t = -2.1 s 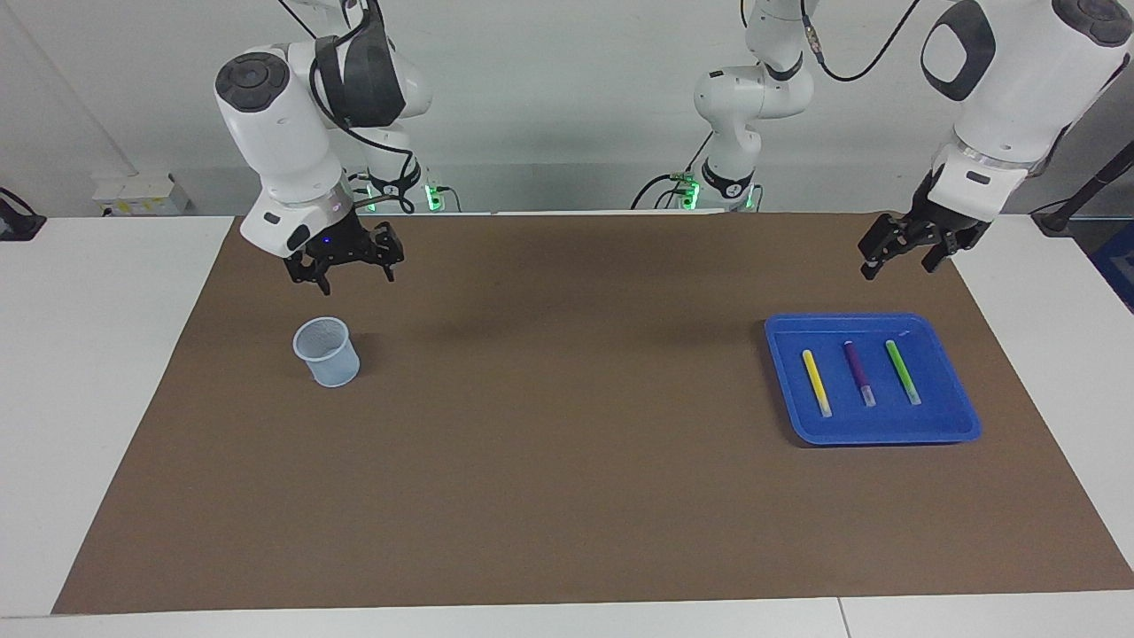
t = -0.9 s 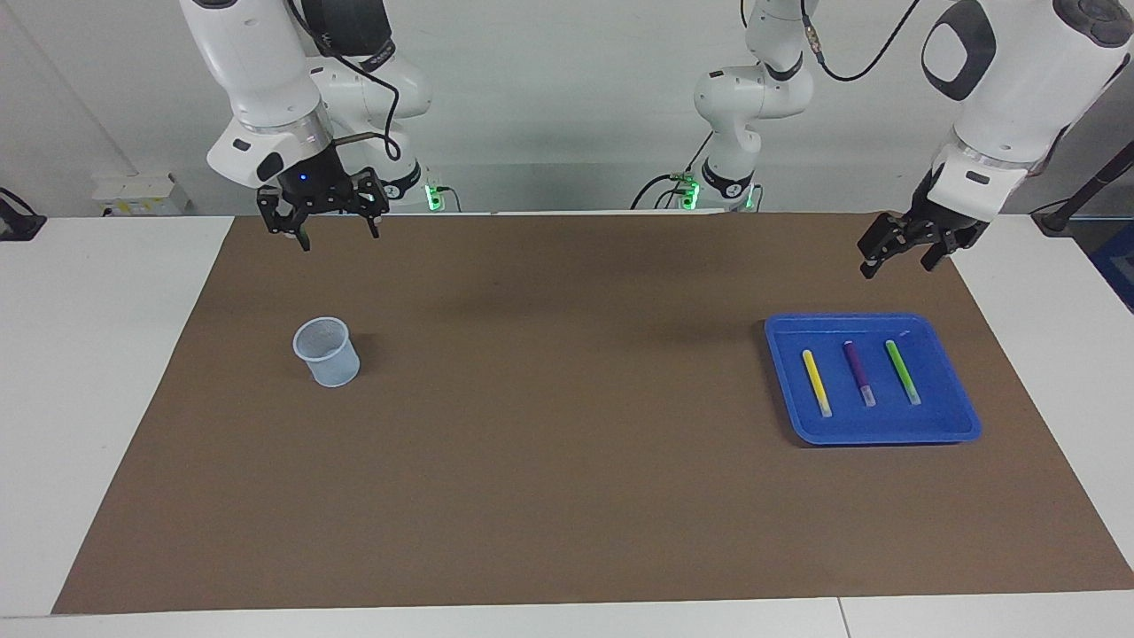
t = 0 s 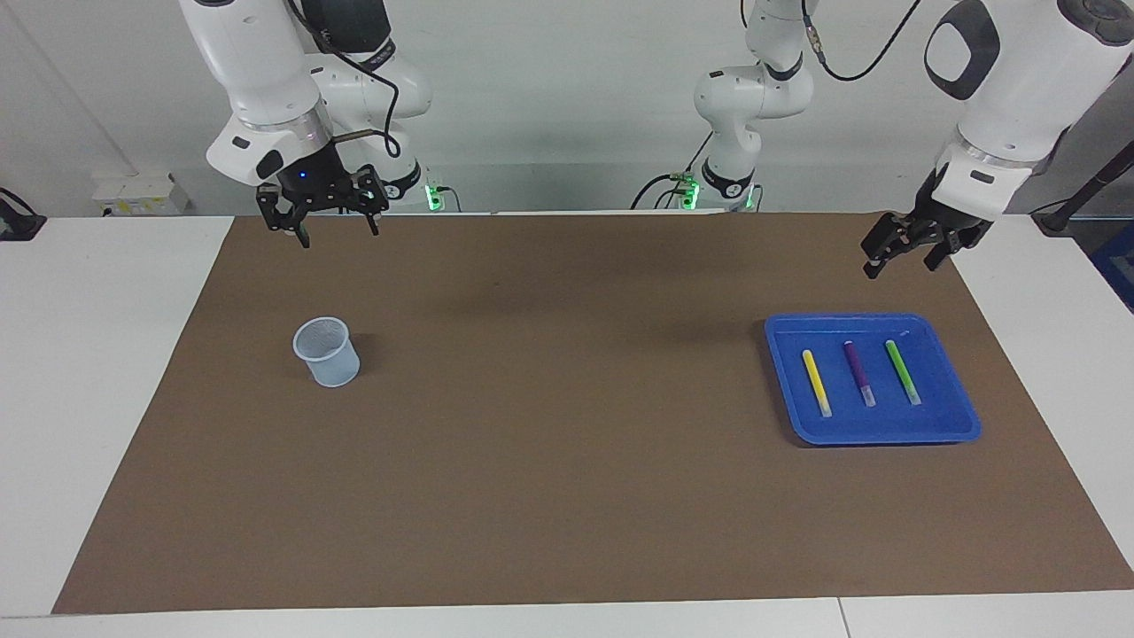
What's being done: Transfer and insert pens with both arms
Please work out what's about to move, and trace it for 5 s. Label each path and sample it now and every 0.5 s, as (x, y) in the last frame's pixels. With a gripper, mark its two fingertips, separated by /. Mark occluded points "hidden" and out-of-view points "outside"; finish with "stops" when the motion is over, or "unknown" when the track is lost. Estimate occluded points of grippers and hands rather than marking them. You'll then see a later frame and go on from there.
robot's left gripper: (874, 273)/(930, 265) (868, 288)/(921, 281) (847, 317)/(896, 309) (832, 342)/(879, 334) (824, 364)/(870, 356) (812, 393)/(855, 384) (805, 393)/(844, 385) (801, 391)/(835, 384) (812, 391)/(821, 389) (813, 391)/(820, 389) (830, 385)/(838, 383)
robot's right gripper: (310, 243)/(373, 231) (291, 244)/(355, 234) (312, 244)/(375, 232) (321, 244)/(383, 231) (313, 244)/(375, 234) (354, 256)/(410, 244) (393, 252)/(445, 244) (416, 249)/(466, 242) (436, 240)/(486, 230) stops

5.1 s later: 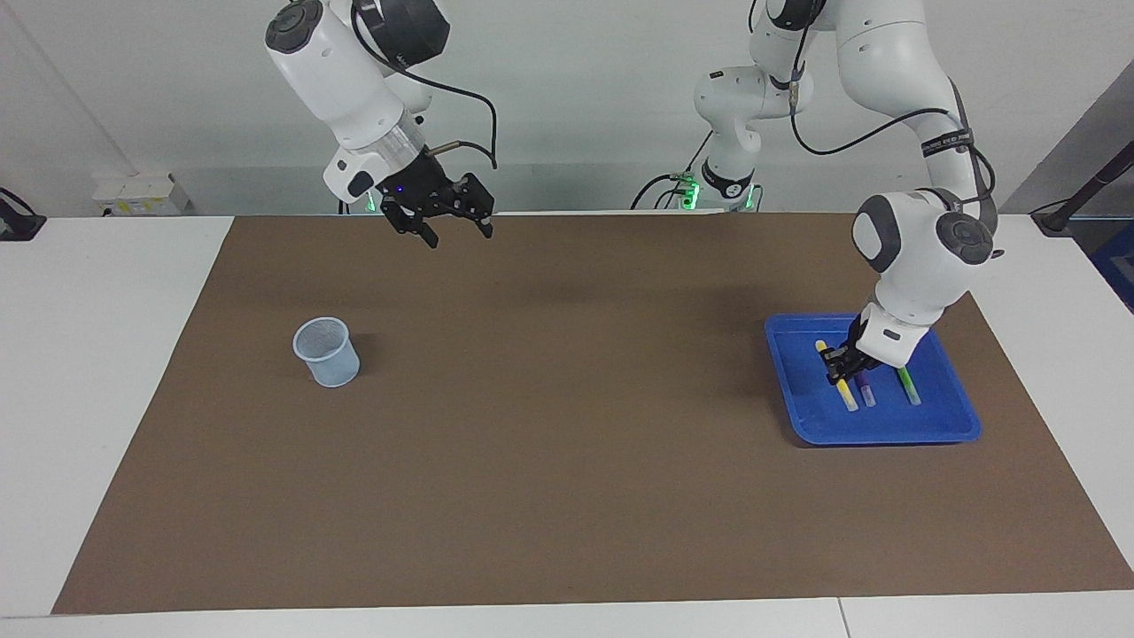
yellow pen: (836, 376) (849, 352) (828, 333) (799, 309) (754, 286) (716, 272) (699, 263) stops
robot's left gripper: (834, 382)/(842, 380) (847, 358)/(854, 355) (832, 344)/(835, 337) (810, 314)/(810, 306) (758, 294)/(757, 287) (719, 280)/(718, 272) (700, 271)/(699, 264) stops
robot's right gripper: (438, 244)/(489, 234) (449, 243)/(497, 235) (490, 241)/(532, 233) (535, 246)/(563, 238) (609, 258)/(634, 252) (626, 263)/(650, 257) (649, 248)/(673, 241) (658, 252)/(676, 247) stops

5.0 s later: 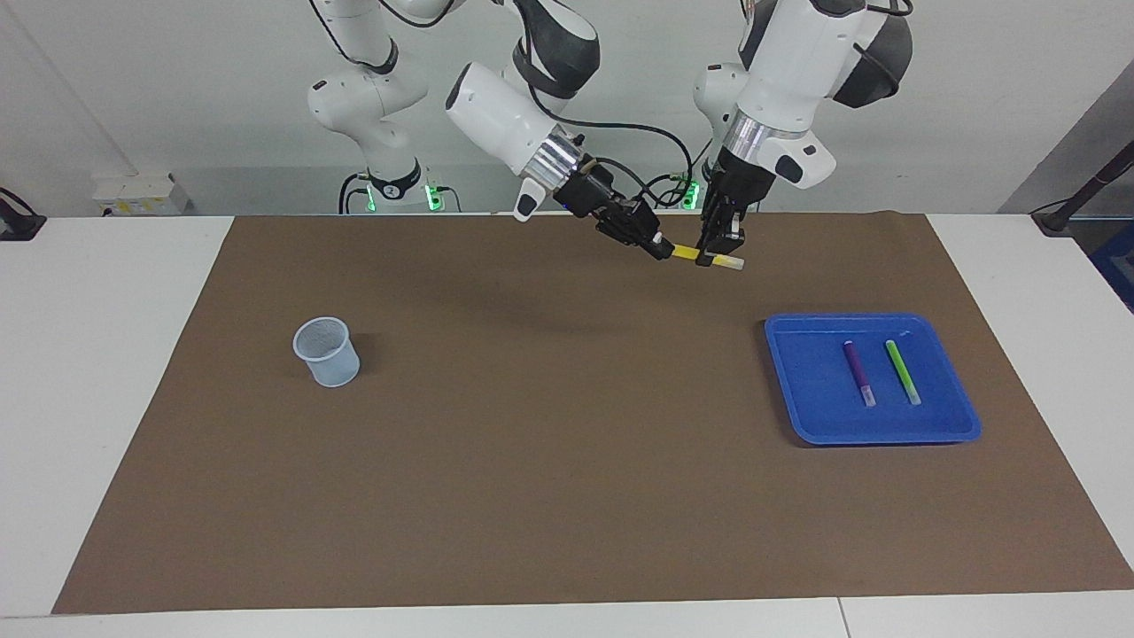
yellow pen: (700, 257) (699, 257) (698, 258) (693, 259) (597, 280) (494, 302) (385, 306) (329, 316) (327, 332) (331, 349) (328, 349)
robot's left gripper: (704, 263)/(703, 256) (704, 263)/(703, 256) (704, 264)/(702, 255) (704, 269)/(700, 248) (706, 269)/(702, 241) (734, 269)/(746, 245) (789, 268)/(815, 255) (833, 273)/(864, 268) (847, 301)/(876, 298) (862, 334)/(890, 332) (863, 360)/(894, 358)
robot's right gripper: (665, 255)/(672, 253) (666, 255)/(671, 253) (666, 255)/(671, 253) (665, 256)/(671, 255) (603, 286)/(611, 285) (491, 310)/(501, 306) (374, 310)/(384, 303) (334, 315)/(343, 308) (319, 329)/(327, 322) (307, 333)/(339, 306) (332, 318)/(378, 284)

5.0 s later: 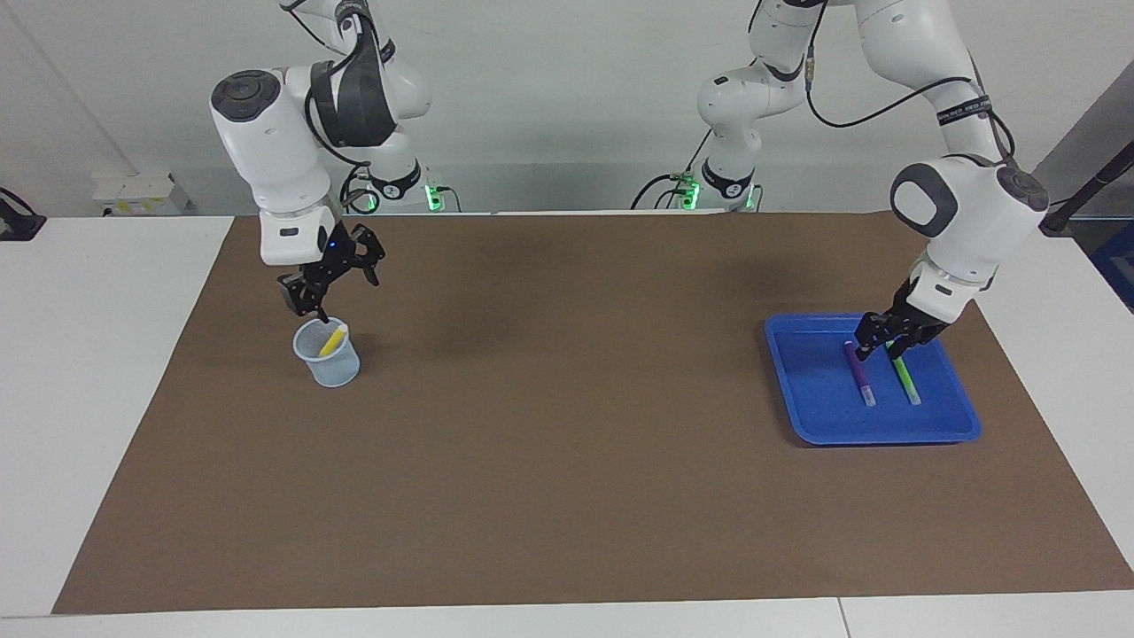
purple pen: (859, 372) (859, 372) (859, 372) (859, 372) (859, 372) (859, 372) (859, 373) (859, 373) (860, 358) (861, 333) (847, 307)
robot's left gripper: (863, 358)/(893, 356) (868, 373)/(901, 372) (862, 383)/(894, 381) (855, 380)/(882, 379) (854, 379)/(880, 378) (850, 381)/(876, 380) (860, 381)/(868, 381) (859, 382)/(866, 381) (863, 371)/(870, 369) (865, 342)/(871, 338) (858, 315)/(861, 310)
robot's right gripper: (327, 319)/(373, 285) (397, 298)/(446, 271) (439, 279)/(489, 261) (477, 265)/(525, 254) (491, 264)/(537, 255) (497, 264)/(541, 259) stops

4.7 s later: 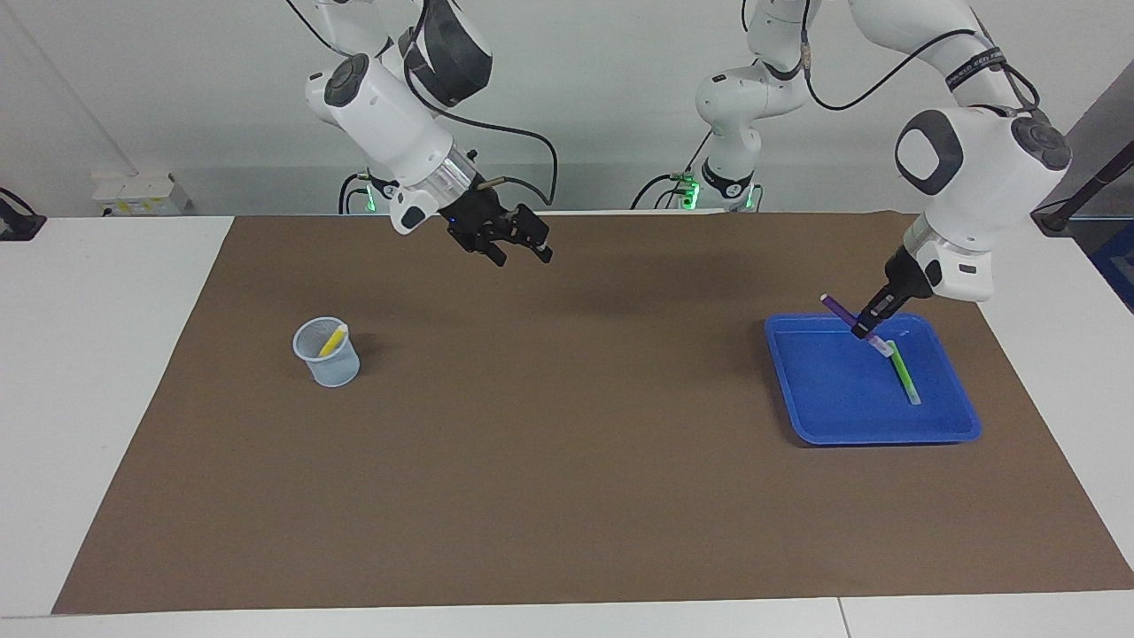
purple pen: (856, 324) (842, 296) (800, 278) (747, 263) (710, 249) (694, 242) stops
robot's left gripper: (860, 334)/(865, 329) (855, 302)/(857, 296) (811, 285)/(809, 278) (758, 271)/(755, 264) (716, 255)/(713, 248) (701, 249)/(698, 242) (702, 245)/(700, 238) stops
robot's right gripper: (506, 263)/(548, 259) (506, 263)/(548, 259) (514, 259)/(555, 255) (559, 256)/(593, 247) (596, 244)/(626, 235) (632, 237)/(662, 227) (643, 234)/(670, 225) (660, 239)/(680, 232) (667, 239)/(678, 236) stops

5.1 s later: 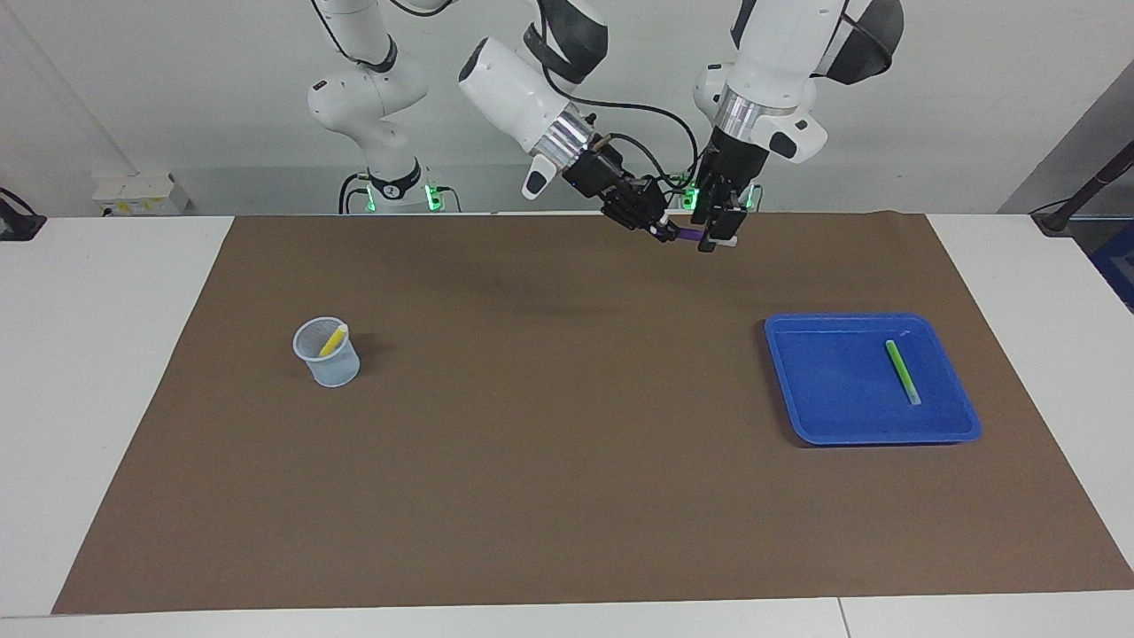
purple pen: (693, 236) (659, 248) (559, 267) (410, 279) (337, 302) (320, 330) (328, 351) stops
robot's left gripper: (707, 249)/(699, 225) (710, 251)/(701, 216) (736, 259)/(744, 227) (811, 257)/(836, 239) (869, 250)/(901, 242) (890, 271)/(925, 267) (897, 314)/(932, 311) (896, 346)/(932, 345) (904, 368)/(941, 369) (900, 376)/(935, 376) (896, 376)/(927, 376)
robot's right gripper: (670, 238)/(677, 236) (646, 254)/(654, 251) (559, 277)/(569, 273) (410, 287)/(421, 280) (344, 314)/(353, 306) (324, 334)/(332, 326) (314, 339)/(343, 311) (338, 321)/(378, 285) (404, 300)/(451, 270) (454, 279)/(504, 259) (488, 266)/(537, 254)

